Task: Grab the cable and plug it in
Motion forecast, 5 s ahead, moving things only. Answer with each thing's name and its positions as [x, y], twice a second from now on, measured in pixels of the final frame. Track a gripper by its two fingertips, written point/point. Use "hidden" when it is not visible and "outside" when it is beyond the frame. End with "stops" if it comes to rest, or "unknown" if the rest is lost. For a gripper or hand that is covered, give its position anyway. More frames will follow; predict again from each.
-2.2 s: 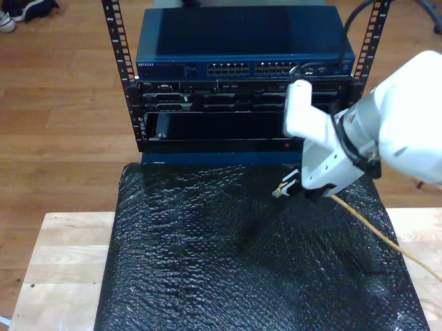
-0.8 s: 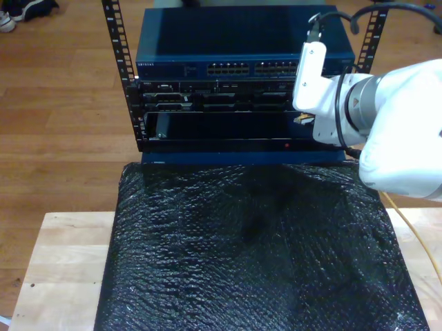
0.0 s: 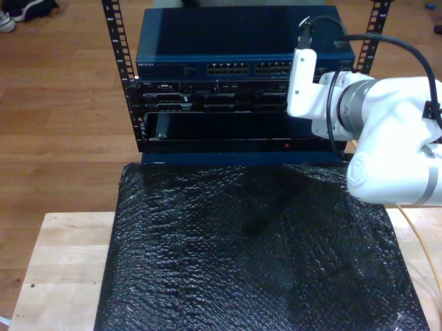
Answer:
yellow ethernet cable: [387, 193] [394, 200] [390, 195] [387, 192] [384, 190] [381, 187] [375, 183] [371, 180] [371, 182] [372, 185] [371, 186]
robot's right gripper: [315, 107]/[316, 102] [309, 103]/[309, 97] [306, 95]/[306, 90] [305, 95]/[305, 90] [308, 92]/[308, 87] [306, 83]/[306, 78] [299, 71]/[300, 66] [308, 70]/[309, 65] [309, 79]/[310, 75] [315, 81]/[316, 77] [311, 80]/[312, 76]

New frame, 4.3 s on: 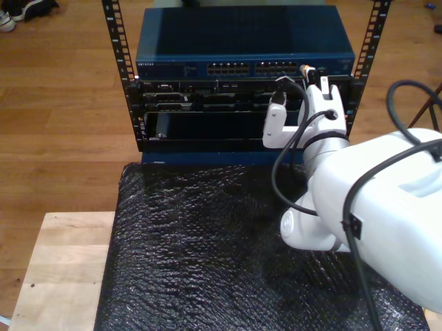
yellow ethernet cable: [373, 184] [372, 186] [371, 187] [369, 189] [365, 186] [366, 185] stops
robot's right gripper: [313, 80]/[314, 76] [312, 79]/[313, 75] [306, 84]/[307, 80] [306, 87]/[307, 83] [300, 83]/[301, 79] [303, 78]/[303, 75] stops

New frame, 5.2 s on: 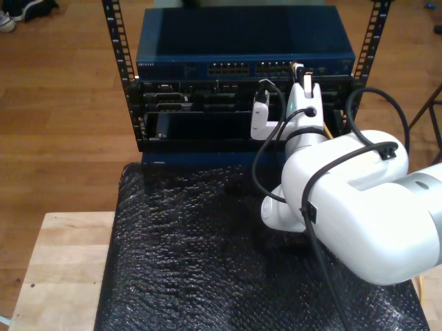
robot's right gripper: [304, 75]/[305, 71] [299, 72]/[300, 68] [298, 77]/[300, 66] [300, 91]/[302, 76] [307, 95]/[310, 74] [334, 98]/[335, 69] [398, 126]/[393, 92] outside outside outside outside

